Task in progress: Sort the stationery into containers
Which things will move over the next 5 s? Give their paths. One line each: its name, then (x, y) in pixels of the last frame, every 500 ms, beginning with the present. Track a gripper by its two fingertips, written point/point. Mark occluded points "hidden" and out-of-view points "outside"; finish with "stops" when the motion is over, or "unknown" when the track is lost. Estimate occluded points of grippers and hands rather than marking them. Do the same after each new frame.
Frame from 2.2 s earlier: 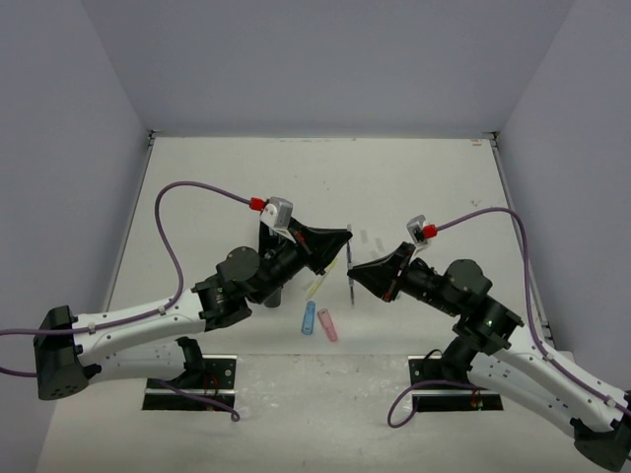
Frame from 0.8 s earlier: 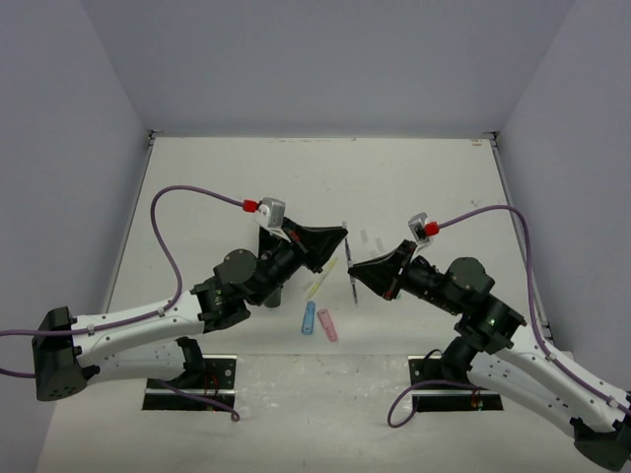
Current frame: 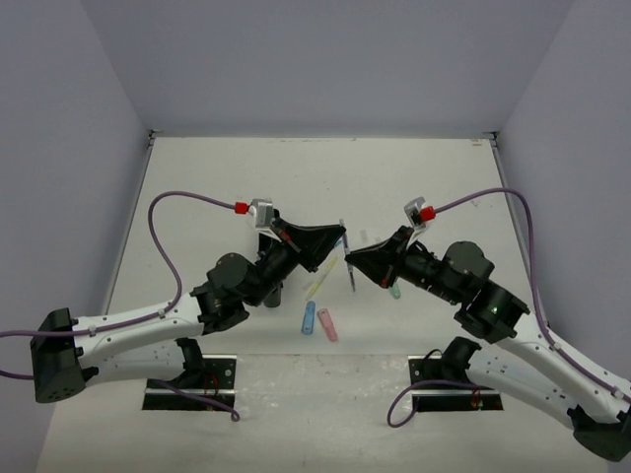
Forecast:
dark purple pen: (348, 255) (345, 245) (348, 250) (348, 257) (349, 260) (347, 260) (337, 258) (308, 252) hidden hidden hidden
robot's left gripper: (344, 229)/(344, 229) (344, 235)/(346, 236) (350, 243)/(350, 243) (345, 224)/(357, 238) (358, 229)/(359, 230) (352, 232)/(353, 232) (344, 225)/(344, 225) (276, 192)/(277, 192) (249, 175)/(250, 175) (242, 200)/(274, 193) (251, 218)/(289, 214)
robot's right gripper: (348, 253)/(349, 252) (345, 245)/(346, 243) (335, 258)/(338, 252) (334, 263)/(335, 261) (334, 268)/(335, 266) (334, 263)/(335, 261) (332, 258)/(333, 257) (343, 260)/(368, 241) (355, 266)/(380, 248) (344, 264)/(370, 254) (328, 258)/(346, 264)

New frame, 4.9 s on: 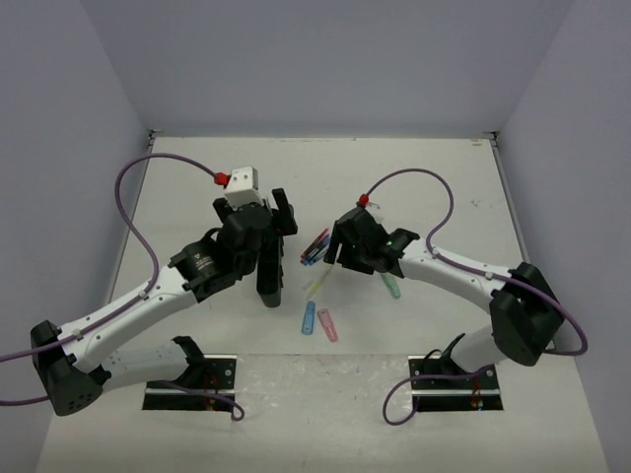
yellow pen: (322, 278) (322, 278) (322, 278) (322, 278) (333, 264) (380, 257) (379, 261) (379, 261) (333, 286) (327, 279) (331, 275)
clear pen cap: (308, 285) (308, 285) (308, 285) (308, 285) (308, 285) hidden hidden hidden (331, 228) stops
robot's left gripper: (251, 213)/(289, 207) (235, 247)/(274, 250) (231, 256)/(268, 262) (234, 258)/(271, 264) (262, 262)/(289, 269) (305, 276)/(315, 282) (304, 280)/(311, 284) (311, 280)/(311, 280) (328, 226)/(328, 226) (330, 223)/(330, 223) (330, 221)/(330, 221)
robot's right gripper: (326, 257)/(352, 264) (326, 265)/(333, 268) (323, 274)/(327, 276) (322, 276)/(324, 277) (342, 251)/(344, 252) (379, 258)/(381, 258) (379, 261)/(380, 262) (379, 261)/(381, 262) (329, 295)/(330, 295) (327, 276)/(328, 275) (330, 273)/(332, 272)

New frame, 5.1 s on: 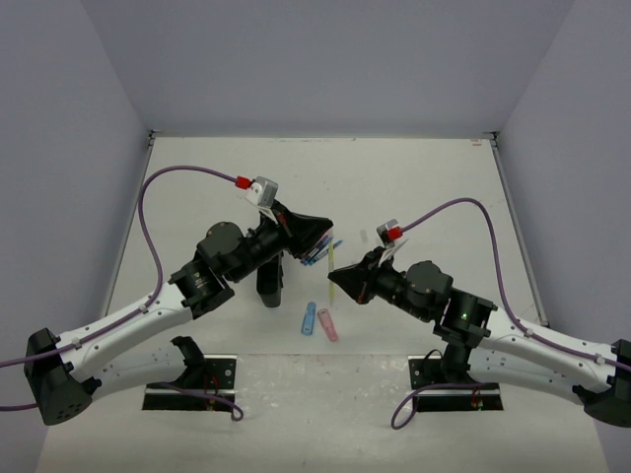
yellow pen: (331, 275) (331, 273) (330, 266) (328, 260) (327, 253) (325, 245) (326, 250) (328, 255) (329, 255) (333, 253) (328, 251)
clear pen cap: (330, 231) (333, 234) (330, 229) (328, 224) (325, 219) (320, 210) (324, 217) hidden hidden hidden hidden
robot's left gripper: (330, 221)/(330, 221) (333, 223)/(333, 223) (334, 224)/(334, 224) (335, 225)/(335, 225) (325, 214)/(325, 215) (329, 224)/(330, 224) (329, 226)/(338, 237) (327, 212)/(334, 222) (336, 223)/(336, 224) (334, 229)/(334, 230) (326, 224)/(326, 225)
robot's right gripper: (331, 273)/(332, 272) (332, 272)/(333, 271) (334, 270)/(335, 269) (336, 266)/(337, 265) (327, 251)/(329, 250) (324, 244)/(325, 243) (311, 250)/(313, 248) (314, 255)/(315, 253) (314, 257)/(316, 255) (323, 254)/(324, 252) (318, 252)/(320, 250)

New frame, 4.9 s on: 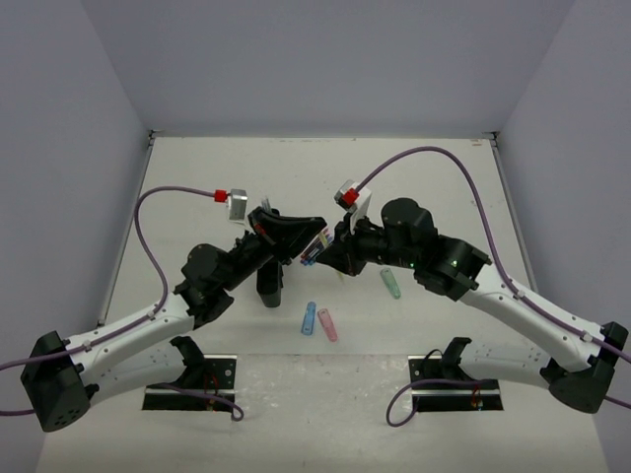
yellow pen: (330, 251) (306, 242) (265, 208) hidden hidden (263, 217) (263, 217) (263, 217) (263, 217) (263, 217) hidden
light blue pen: (319, 250) (319, 250) (319, 250) (319, 250) (319, 250) (319, 250) (319, 250) (319, 250) (320, 251) (323, 253) (328, 234)
robot's left gripper: (327, 226)/(328, 226) (300, 204)/(300, 204) (256, 171)/(257, 171) (252, 193)/(260, 191) (293, 192)/(317, 195) (322, 266)/(330, 273) (328, 253)/(335, 260) (327, 249)/(332, 254) (329, 254)/(332, 257) (330, 264)/(330, 264) (325, 225)/(325, 225)
robot's right gripper: (318, 252)/(320, 250) (320, 246)/(341, 227) (360, 259)/(387, 243) (365, 264)/(396, 253) (378, 256)/(407, 258) (390, 264)/(410, 264) (384, 271)/(404, 270) (383, 270)/(401, 269) (383, 270)/(400, 269) (375, 272)/(398, 271) (366, 260)/(373, 258)

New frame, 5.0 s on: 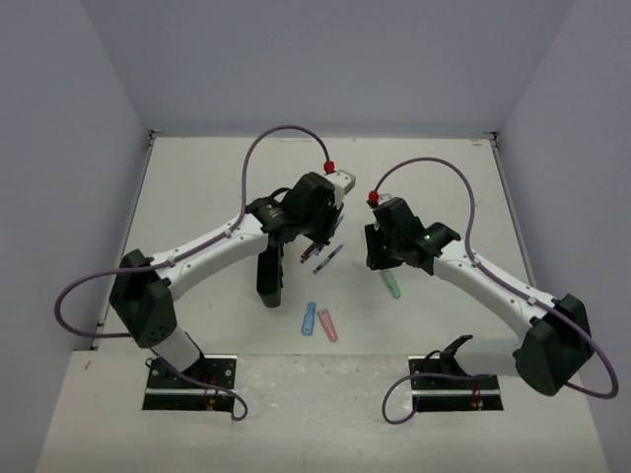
light blue pen: (330, 235) (303, 230) (286, 228) (285, 230) (286, 232) (290, 235) (302, 244) (331, 264) (346, 270) stops
dark blue pen: (328, 259) (334, 265) (338, 268) stops
clear pen cap: (358, 265) (358, 265) (358, 265) (358, 265) (358, 265) (359, 267) (364, 265) (377, 238) (374, 230) (369, 231) (364, 233)
robot's left gripper: (331, 233)/(331, 233) (287, 211)/(287, 211) (287, 227)/(287, 227) (286, 227)/(286, 227) (288, 229)/(288, 229) (290, 230)/(290, 230) (303, 246)/(303, 247) (334, 270)/(334, 270) (347, 269)/(347, 269) stops
robot's right gripper: (369, 262)/(377, 260) (356, 257)/(365, 253) (354, 260)/(360, 256) (353, 262)/(360, 258) (352, 264)/(359, 260) (356, 266)/(361, 264) (360, 257)/(364, 256) (382, 228)/(383, 227) (372, 231)/(373, 229) (366, 231)/(367, 229) (362, 233)/(363, 231)

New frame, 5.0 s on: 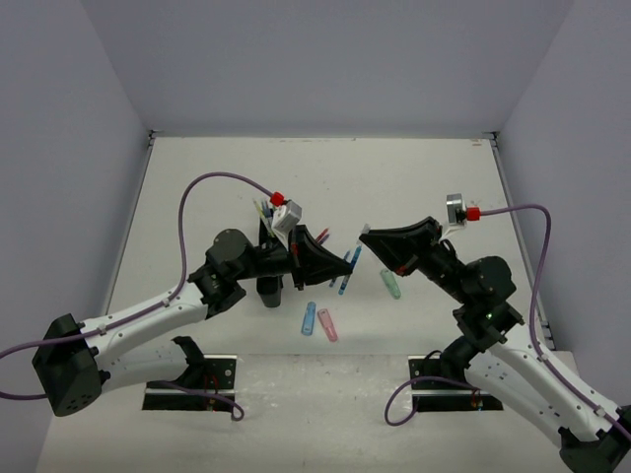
light blue pen: (350, 270) (350, 271) (350, 271) (351, 268) (354, 263) (358, 256) stops
robot's left gripper: (351, 268)/(351, 268) (351, 270)/(351, 270) (351, 270)/(351, 271) (352, 268)/(352, 268) (354, 263)/(354, 263) (357, 258)/(357, 258) (361, 259)/(362, 261) stops
robot's right gripper: (362, 233)/(363, 231) (367, 232)/(368, 229) (366, 232)/(368, 230) (363, 236)/(364, 233) (362, 238)/(363, 236) (357, 246)/(359, 243) (357, 246)/(357, 245) (357, 250)/(368, 233) (363, 225)/(375, 215) (363, 224)/(365, 222) (361, 225)/(363, 224)

